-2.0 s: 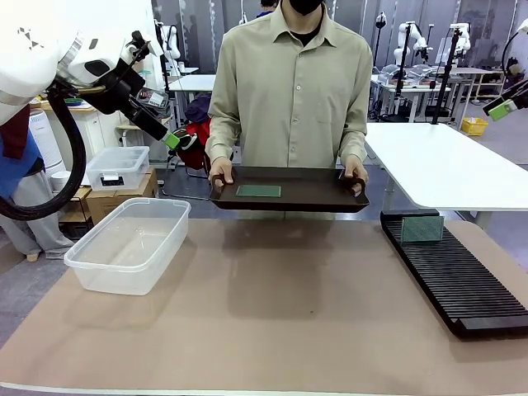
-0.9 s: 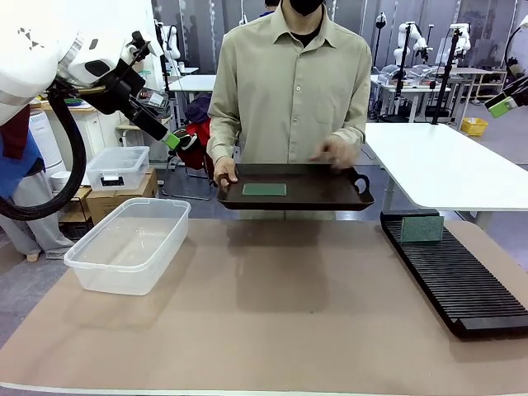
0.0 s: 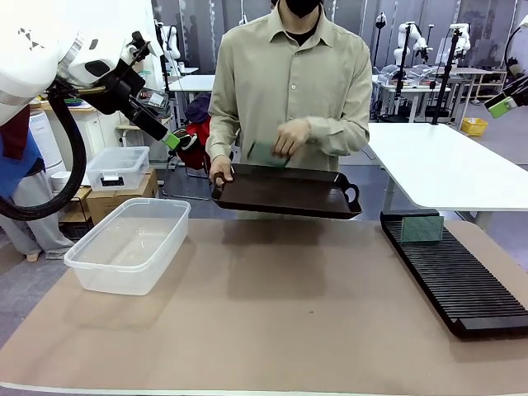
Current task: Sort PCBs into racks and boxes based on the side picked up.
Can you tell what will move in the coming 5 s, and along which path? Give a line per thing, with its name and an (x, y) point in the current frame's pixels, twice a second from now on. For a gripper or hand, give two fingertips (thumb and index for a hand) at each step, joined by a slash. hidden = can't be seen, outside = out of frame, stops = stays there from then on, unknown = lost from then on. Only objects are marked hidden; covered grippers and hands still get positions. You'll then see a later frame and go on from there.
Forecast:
green circuit board: (269, 154) (342, 82) (377, 129) (397, 149) (404, 152) (407, 153) (409, 153) (410, 155) stops
dark brown tray with handles: (286, 192) (270, 195) (261, 197) (265, 198) (276, 198) (279, 199) (279, 199) (278, 201) (277, 203) stops
hand on the left: (230, 180)/(219, 182) (216, 182)/(204, 184) (207, 185)/(195, 187) (212, 185)/(201, 187) (224, 184)/(212, 186) (226, 185)/(215, 187) (225, 186)/(214, 188) stops
hand on the right: (279, 146)/(274, 153) (343, 91)/(342, 88) (369, 127)/(378, 128) (385, 142)/(398, 144) (392, 146)/(404, 146) (394, 147)/(406, 147) (395, 147)/(407, 146) (397, 149)/(408, 148) stops
robot's right gripper: (486, 108)/(490, 113) (486, 108)/(490, 113) (486, 108)/(490, 113) (486, 108)/(490, 113) (486, 109)/(490, 113) (474, 134)/(476, 119) (458, 155)/(460, 129) (456, 157)/(459, 131) (445, 163)/(449, 133) (435, 159)/(441, 123) (426, 157)/(431, 120)

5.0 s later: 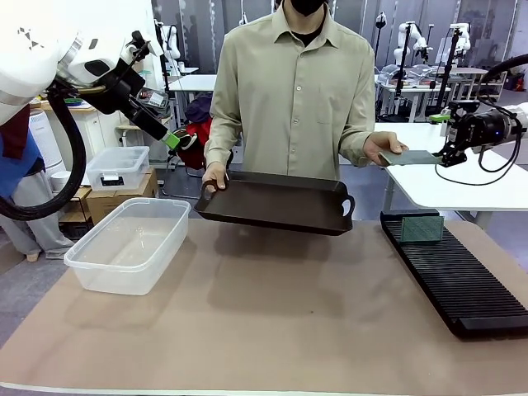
green circuit board: (412, 158) (412, 158) (413, 153) (414, 156) (415, 156) (416, 156) (416, 157) (416, 156) (417, 156) (438, 158) (472, 162)
hand on the right: (399, 152)/(408, 150) (399, 153)/(408, 151) (399, 148)/(408, 146) (400, 151)/(408, 148) (401, 150)/(409, 148) (402, 150)/(410, 147) (402, 148)/(410, 147) (375, 162)/(382, 167) (347, 175)/(354, 188) (341, 181)/(347, 196) (348, 181)/(354, 196)
robot's right gripper: (426, 157)/(431, 120) (420, 150)/(422, 138) (421, 151)/(422, 142) (422, 149)/(423, 148) (423, 149)/(423, 148) (424, 149)/(424, 148) (424, 149)/(424, 148) (424, 149)/(424, 148) (425, 149)/(425, 148) (440, 144)/(440, 144) (486, 144)/(486, 144)

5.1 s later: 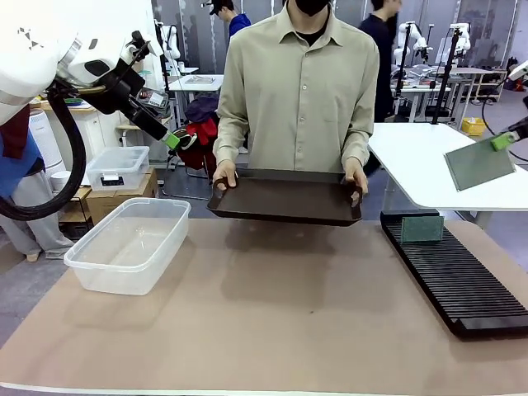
green circuit board: (479, 163) (488, 172) (496, 179) (501, 182) (504, 185) (497, 191) (475, 214) (461, 230) (456, 236) (457, 241) (463, 254)
robot's right gripper: (494, 148)/(495, 148) (507, 158)/(507, 158) (508, 162)/(508, 162) (520, 170)/(521, 170) (520, 170)/(521, 171) (512, 177)/(513, 177) (489, 199)/(490, 199) (472, 217)/(473, 218) (470, 221)/(471, 221) (472, 228)/(473, 229) (477, 240)/(478, 240)

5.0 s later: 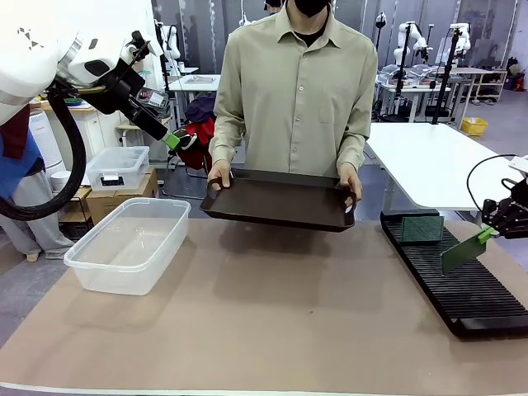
green circuit board: (463, 254) (462, 263) (456, 262) (457, 262) (457, 263) (457, 264) stops
robot's right gripper: (477, 240)/(478, 240) (477, 249)/(477, 249) (470, 249)/(471, 249) (468, 249)/(469, 250) (471, 252)/(472, 253) (475, 256)/(476, 257) (476, 257)/(476, 257) (475, 258)/(485, 265) (473, 249)/(499, 266) (480, 231)/(510, 252) (486, 225)/(516, 246)

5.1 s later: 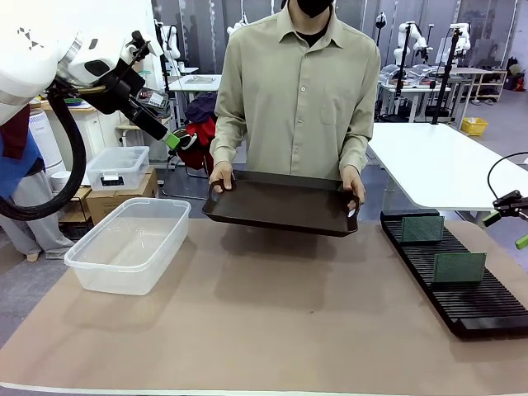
robot's right gripper: (486, 225)/(516, 245) (485, 226)/(515, 246) (486, 225)/(516, 245) (492, 188)/(521, 207) (501, 154)/(521, 165) (513, 142)/(525, 155) (514, 139)/(524, 151) (524, 124)/(526, 138) stops

